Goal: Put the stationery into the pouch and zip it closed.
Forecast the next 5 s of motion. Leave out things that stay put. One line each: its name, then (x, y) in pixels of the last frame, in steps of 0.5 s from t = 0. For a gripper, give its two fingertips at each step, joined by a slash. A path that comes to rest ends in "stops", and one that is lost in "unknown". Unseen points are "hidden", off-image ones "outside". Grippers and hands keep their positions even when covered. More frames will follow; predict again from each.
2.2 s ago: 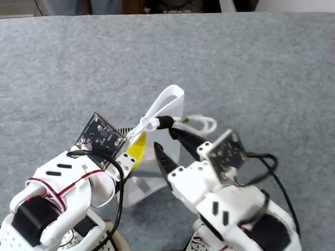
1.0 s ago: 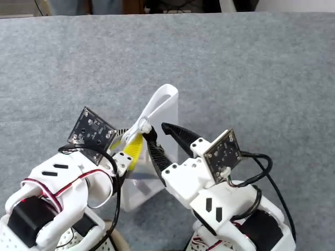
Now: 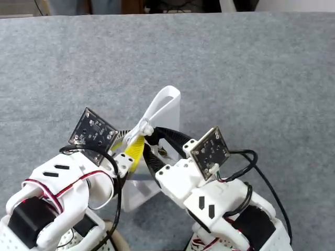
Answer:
translucent zip pouch with stationery: (145, 155) (145, 155) (145, 155) (144, 155) (142, 156) (140, 157) (138, 159) (136, 159) (137, 159) (136, 160) (134, 161)
left gripper: (143, 134)/(139, 131) (143, 134)/(139, 131) (143, 134)/(139, 131) (142, 134)/(138, 132) (139, 136)/(136, 133) (137, 140)/(133, 137) (135, 143)/(131, 141) (131, 143)/(128, 140) (132, 143)/(128, 141) (131, 143)/(127, 140) (127, 148)/(124, 144)
right gripper: (145, 143)/(155, 128) (145, 142)/(157, 128) (145, 142)/(159, 127) (144, 141)/(154, 131) (154, 136)/(160, 129) (163, 140)/(173, 129) (159, 155)/(177, 136) (144, 157)/(155, 140) (144, 161)/(154, 146) (134, 157)/(143, 143) (140, 155)/(147, 146)

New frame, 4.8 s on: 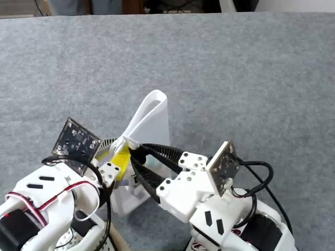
translucent zip pouch with stationery: (134, 160) (134, 163) (134, 167) (139, 165) (149, 159) (146, 163) (146, 164) (144, 170) (145, 171) (140, 176) (141, 174)
left gripper: (129, 143)/(125, 140) (125, 155)/(122, 151) (121, 168)/(119, 162) (131, 166)/(129, 160) (150, 155)/(147, 149) (144, 163)/(142, 155) (144, 165)/(141, 156) (143, 173)/(140, 167) (141, 180)/(139, 173) (129, 187)/(126, 179) (129, 181)/(125, 174)
right gripper: (131, 155)/(139, 145) (152, 154)/(158, 147) (173, 154)/(177, 149) (171, 164)/(180, 153) (154, 183)/(173, 157) (141, 181)/(158, 154) (146, 172)/(156, 159) (169, 163)/(179, 149) (195, 152)/(205, 142) (231, 121)/(238, 120) (226, 122)/(232, 121)

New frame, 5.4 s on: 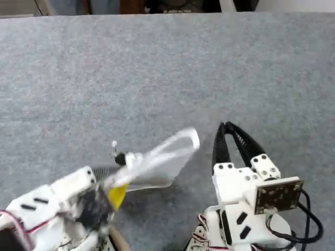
translucent zip pouch with stationery: (141, 172) (137, 99) (136, 170) (136, 173) (137, 175) (137, 177) (137, 177) (137, 173) (136, 169) (138, 170) (143, 170)
left gripper: (129, 177)/(125, 169) (120, 110)/(114, 105) (130, 191)/(129, 184) (133, 195)/(132, 188) (135, 199)/(136, 193) (138, 202)/(138, 196) (138, 202)/(138, 196) (136, 196)/(136, 189) (134, 189)/(134, 182) (136, 190)/(136, 183) (142, 190)/(142, 183)
right gripper: (222, 123)/(228, 122) (223, 121)/(229, 120) (215, 134)/(221, 132) (189, 145)/(198, 140) (162, 156)/(175, 148) (142, 164)/(157, 154) (150, 158)/(157, 153) (191, 149)/(196, 146) (240, 142)/(244, 139) (290, 142)/(294, 139) (314, 149)/(318, 145)

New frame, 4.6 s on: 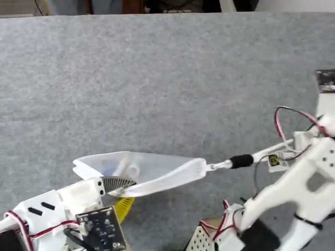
translucent zip pouch with stationery: (138, 170) (144, 170) (183, 149) (188, 129) stops
left gripper: (136, 190)/(136, 183) (144, 190)/(144, 184) (150, 166)/(127, 136) (149, 151)/(119, 118) (106, 125)/(90, 116) (81, 150)/(73, 147) (73, 158)/(68, 157) (70, 163)/(66, 163) stops
right gripper: (300, 142)/(305, 139) (317, 151)/(321, 146) (315, 148)/(326, 143) (287, 130)/(305, 126) (282, 150)/(297, 150) (271, 166)/(279, 166) (263, 175)/(269, 175) (258, 179)/(263, 179) stops

